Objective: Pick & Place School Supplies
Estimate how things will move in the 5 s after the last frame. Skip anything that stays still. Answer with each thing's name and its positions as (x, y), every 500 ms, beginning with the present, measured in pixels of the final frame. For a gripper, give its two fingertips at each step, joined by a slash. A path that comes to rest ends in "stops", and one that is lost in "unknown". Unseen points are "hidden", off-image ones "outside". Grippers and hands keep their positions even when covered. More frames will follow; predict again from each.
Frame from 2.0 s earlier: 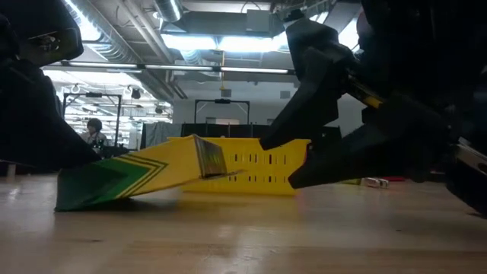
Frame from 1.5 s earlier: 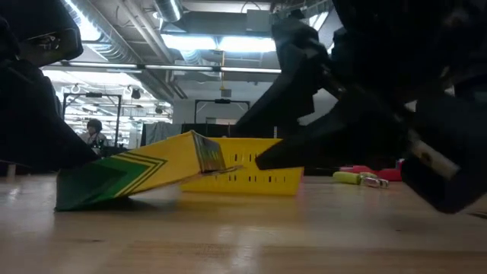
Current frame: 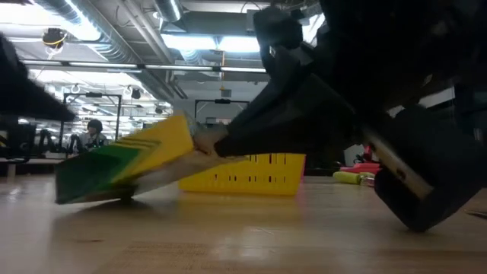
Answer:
yellow and green crayon box: (135, 161) (108, 110) (198, 71) (255, 50) (263, 110) (270, 132) (275, 145) hidden hidden hidden hidden
robot's left gripper: (74, 115)/(73, 115) (62, 39)/(62, 38) (98, 48)/(98, 48) (135, 55)/(135, 55) (174, 81)/(174, 81) (177, 87)/(177, 87) (176, 90)/(180, 90) (179, 93)/(184, 93) (199, 44)/(205, 40) (225, 32)/(229, 29) (222, 24)/(225, 21)
robot's right gripper: (215, 157)/(215, 157) (182, 48)/(182, 48) (226, 36)/(226, 36) (267, 29)/(267, 29) (268, 92)/(268, 92) (276, 130)/(276, 130) (286, 140)/(290, 140) (335, 85)/(328, 94) outside outside outside

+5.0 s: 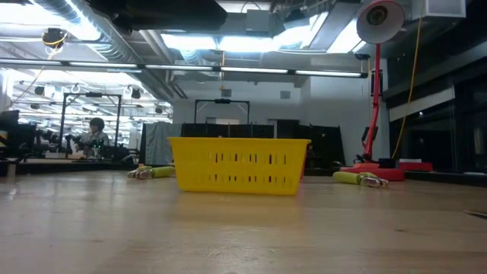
yellow and green crayon box: hidden hidden (447, 198) (444, 198) (450, 185) (474, 136) (479, 139) stops
robot's left gripper: (222, 24)/(225, 21) (221, 23)/(224, 20) (216, 28)/(220, 26) (216, 28)/(219, 26) (215, 27)/(219, 25) (241, 22)/(245, 14) (324, 38)/(335, 21) (322, 57)/(334, 50) (219, 102)/(226, 106) (203, 92)/(211, 96) (199, 88)/(207, 93)

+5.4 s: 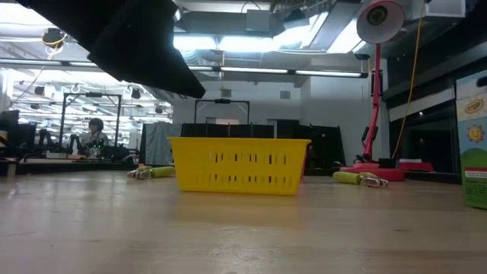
yellow and green crayon box: (482, 139) (482, 139) (482, 139) (482, 139) (482, 139) (465, 130) (381, 86) (297, 41) (242, 36) (235, 72) (238, 116)
robot's left gripper: (195, 89)/(202, 94) (185, 88)/(193, 92) (185, 88)/(193, 92) (185, 88)/(193, 92) (185, 87)/(193, 92) (184, 86)/(191, 90) (184, 86)/(191, 90) (184, 84)/(191, 88) (178, 98)/(185, 103) (179, 98)/(186, 103) (172, 96)/(179, 100)
robot's right gripper: (480, 19)/(437, 6) outside/(482, 20) outside outside outside outside (467, 99)/(466, 98) (308, 17)/(308, 17) (248, 17)/(248, 17) (237, 63)/(237, 63) (240, 107)/(240, 107)

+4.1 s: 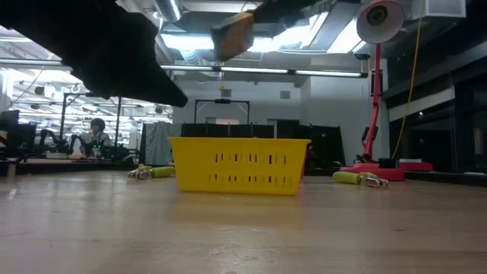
yellow and green crayon box: (232, 37) (235, 80) (238, 124) (241, 139) hidden hidden hidden hidden hidden hidden hidden
hole punch with green handles: (360, 179) (360, 179) (360, 179) (360, 179) (360, 179) (360, 179) (360, 179) (360, 179) (365, 179) (376, 178) (397, 121)
robot's left gripper: (179, 98)/(186, 103) (178, 98)/(186, 103) (171, 95)/(178, 98) (173, 90)/(180, 94) (174, 87)/(181, 91) (174, 90)/(181, 94) (169, 81)/(177, 82) (158, 38)/(164, 34) (159, 36)/(165, 32) (159, 35)/(165, 31) (155, 32)/(160, 27)
robot's right gripper: (244, 20)/(244, 20) (236, 75)/(236, 75) (244, 112)/(244, 112) (255, 130)/(255, 128) (271, 114)/(271, 111) (312, 93)/(309, 98) (360, 153)/(365, 152) (364, 168)/(374, 169) (362, 182)/(375, 184) (367, 188)/(373, 188) (371, 163)/(373, 164)

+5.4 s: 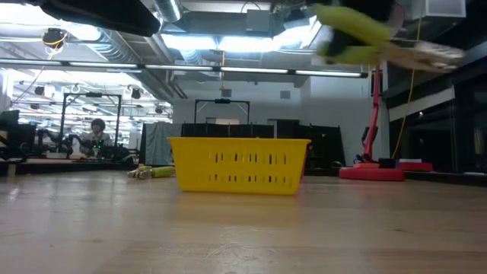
hole punch with green handles: (382, 43) (298, 65) (245, 89) (238, 114) (231, 138) (229, 151) (229, 162) (228, 166) stops
yellow plastic basket: (239, 165) (239, 165) (241, 165) (245, 165) (250, 165) (249, 165) (246, 165) stops
robot's left gripper: (154, 32)/(159, 29) (148, 28)/(152, 25) (140, 28)/(143, 23) (139, 27)/(142, 23) (138, 29)/(141, 24) (136, 32)/(140, 27) (157, 99)/(165, 102) (148, 101)/(156, 104) (127, 148)/(136, 149) (142, 163)/(152, 163) (136, 180)/(145, 180)
robot's right gripper: (323, 66)/(322, 70) (235, 97)/(235, 99) (214, 82)/(214, 85) (212, 110)/(212, 112) (216, 124)/(215, 127) (223, 120)/(223, 127) outside/(289, 5) outside outside outside outside

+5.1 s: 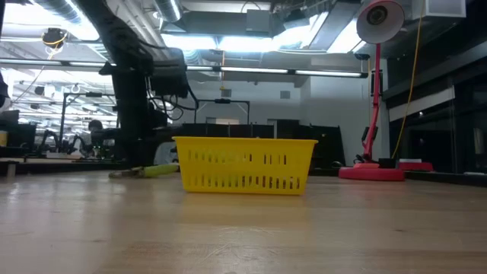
hole punch with green handles: (147, 171) (164, 132) (205, 100) (246, 113) (254, 119) (260, 139) (259, 155) stops
robot's left gripper: (141, 178)/(146, 179) (182, 132)/(183, 132) (238, 110)/(240, 110) (266, 125)/(267, 125) (272, 127)/(273, 127) (271, 139)/(278, 141) (271, 60)/(279, 60) outside outside outside outside

